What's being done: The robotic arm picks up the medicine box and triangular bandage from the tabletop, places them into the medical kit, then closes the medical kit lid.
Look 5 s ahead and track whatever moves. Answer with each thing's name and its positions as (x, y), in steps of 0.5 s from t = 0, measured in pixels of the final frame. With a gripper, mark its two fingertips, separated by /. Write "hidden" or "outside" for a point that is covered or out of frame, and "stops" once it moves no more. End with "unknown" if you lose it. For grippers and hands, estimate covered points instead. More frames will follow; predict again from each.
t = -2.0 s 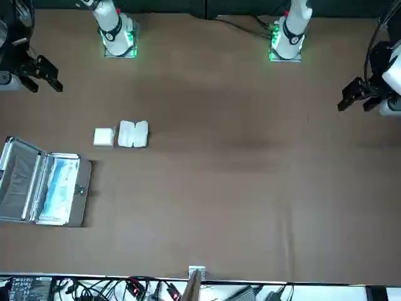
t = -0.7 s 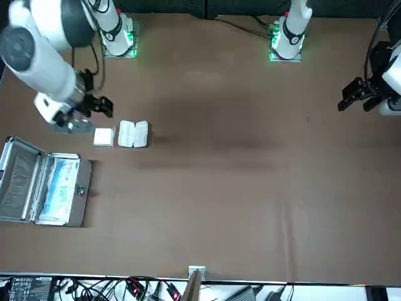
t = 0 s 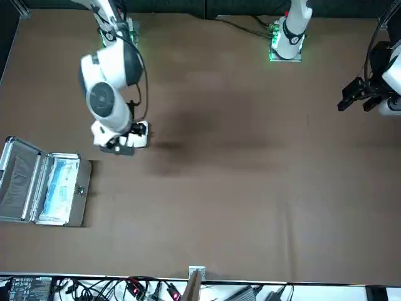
white hinged medicine box: (133, 134) (133, 134) (133, 134) (132, 134) (131, 133) (128, 130) (115, 129) hidden hidden (51, 172) (41, 173)
left gripper: (143, 132)/(125, 133) (150, 134)/(137, 134) (149, 134)/(138, 133) (145, 134)/(139, 133) (142, 134)/(139, 133) (139, 134)/(135, 132) (128, 134)/(125, 132) (99, 148)/(96, 147) (75, 164)/(72, 162) (65, 171)/(62, 170) (55, 175)/(52, 174)

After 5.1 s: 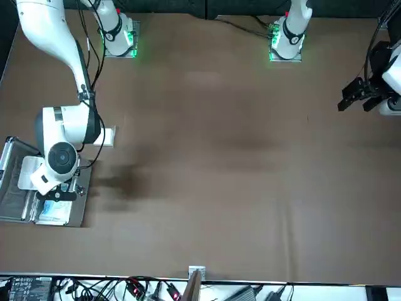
white hinged medicine box: (39, 174) (38, 171) (41, 170) (45, 170) (51, 171) (56, 172) stops
left gripper: (54, 175)/(51, 175) (52, 174)/(49, 174) (54, 173)/(51, 173) (57, 173)/(52, 172) (61, 174)/(52, 174) (67, 174)/(51, 175) (67, 175)/(48, 178) (67, 171)/(47, 174) (85, 161)/(64, 164) (105, 152)/(86, 154) (118, 145)/(102, 146)

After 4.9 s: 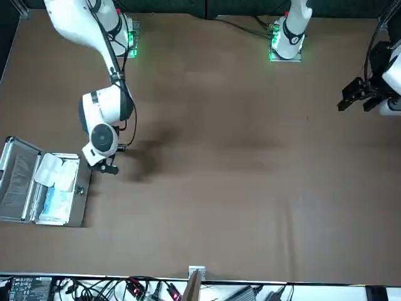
white wrapped triangular bandage: hidden (104, 137) (104, 137) (104, 137) (104, 138) (105, 144) (99, 159) (76, 174) (47, 187) (39, 200) (38, 202)
left gripper: (119, 146)/(102, 147) (116, 143)/(102, 142) (114, 141)/(105, 140) (112, 140)/(109, 139) (111, 141)/(109, 140) (109, 146)/(107, 145) (101, 155)/(99, 155) (76, 167)/(73, 169) (53, 179)/(50, 181) (45, 192)/(42, 193) (43, 193)/(40, 195)

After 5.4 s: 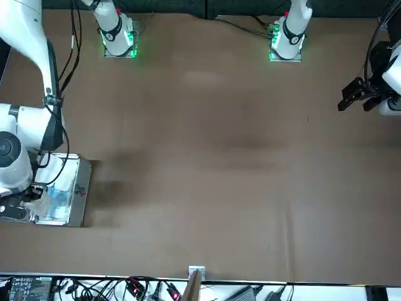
white wrapped triangular bandage: (38, 203) (35, 202) (33, 201) (33, 201) (35, 202) (41, 203) (52, 203) stops
left gripper: (41, 195)/(38, 197) (39, 194)/(36, 196) (37, 194)/(34, 196) (37, 194)/(34, 196) (40, 194)/(38, 196) (49, 198)/(47, 199) (58, 199)/(50, 204) (60, 199)/(44, 204) outside outside outside

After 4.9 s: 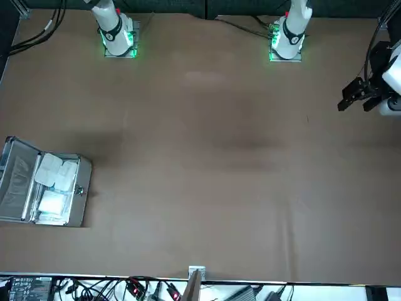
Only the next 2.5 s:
silver medical kit lid: (19, 179) (20, 179) (48, 186) (53, 187) stops
left gripper: outside (5, 167)/(3, 171) (23, 175)/(21, 178) (35, 169)/(27, 173) (50, 155)/(28, 160) (60, 131)/(34, 133)

